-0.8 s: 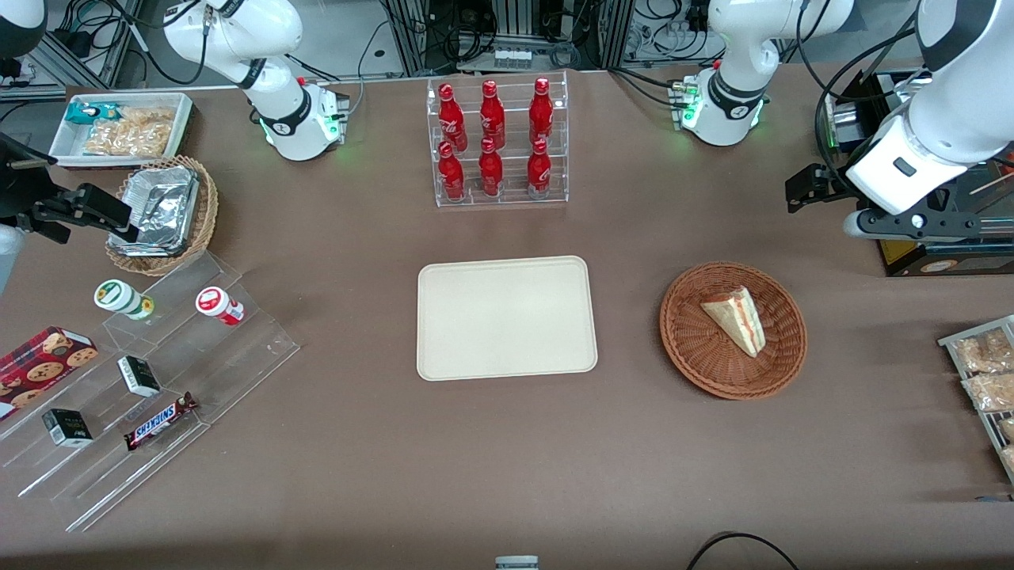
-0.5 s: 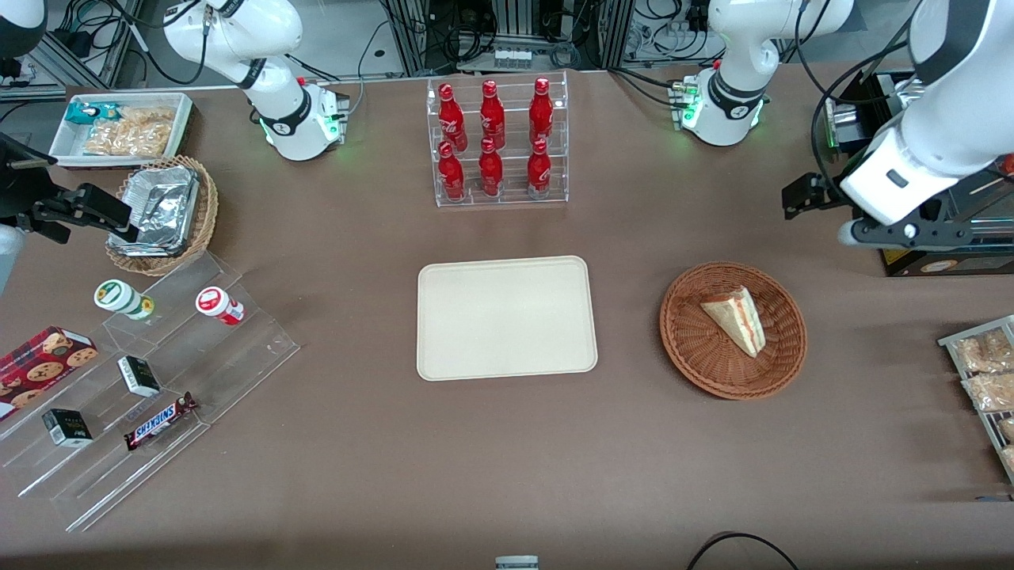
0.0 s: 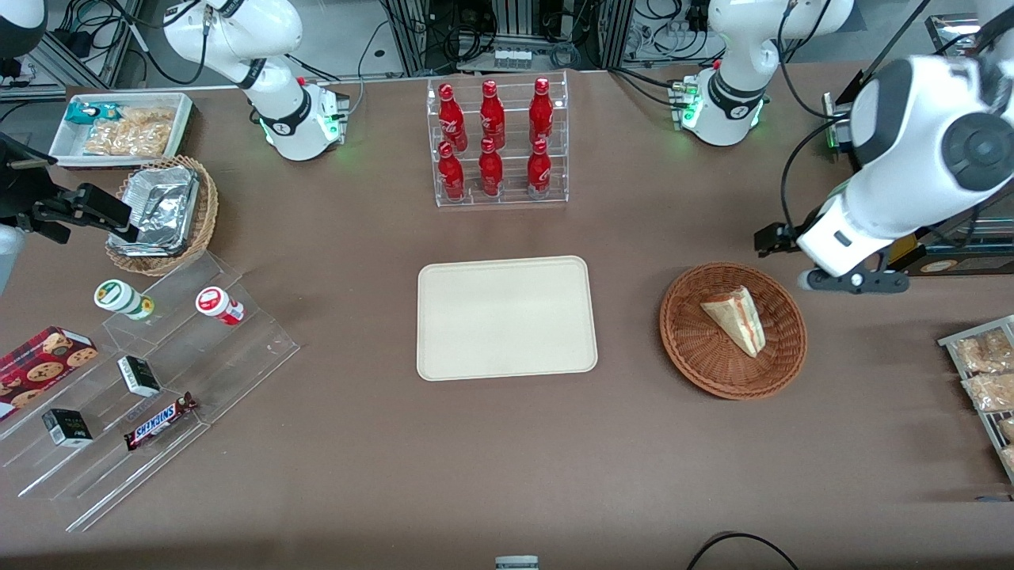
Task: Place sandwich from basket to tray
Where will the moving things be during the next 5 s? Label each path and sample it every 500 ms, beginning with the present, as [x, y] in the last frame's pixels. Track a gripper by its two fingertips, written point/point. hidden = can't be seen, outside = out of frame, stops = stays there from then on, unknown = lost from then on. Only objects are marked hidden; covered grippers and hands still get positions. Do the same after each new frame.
triangular sandwich: [735, 320] [735, 320] [735, 320] [735, 320] [735, 320] [735, 320] [739, 318] [720, 316] [655, 318] [578, 318] [542, 318]
gripper: [763, 252]/[818, 254] [743, 273]/[793, 274] [739, 287]/[783, 274] [737, 304]/[768, 275] [730, 316]/[755, 285] [722, 319]/[746, 289] [729, 314]/[740, 301] [729, 303]/[739, 295] [657, 296]/[664, 295] [574, 299]/[581, 298] [522, 301]/[529, 299]

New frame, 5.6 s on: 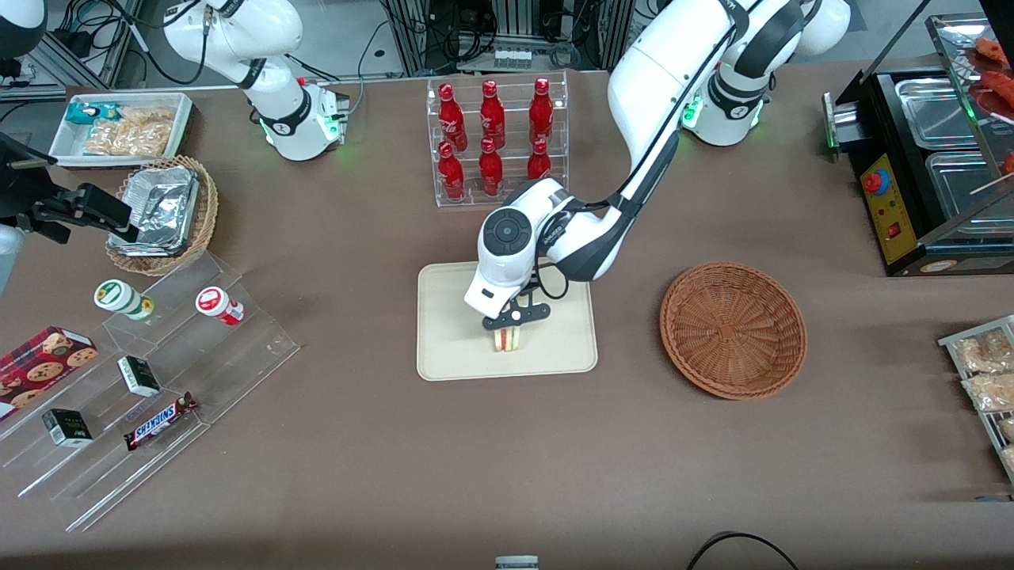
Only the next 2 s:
gripper: [502, 301]/[509, 300] [486, 305]/[517, 298] [503, 294]/[548, 281] [577, 304]/[621, 283] [650, 300]/[699, 284]

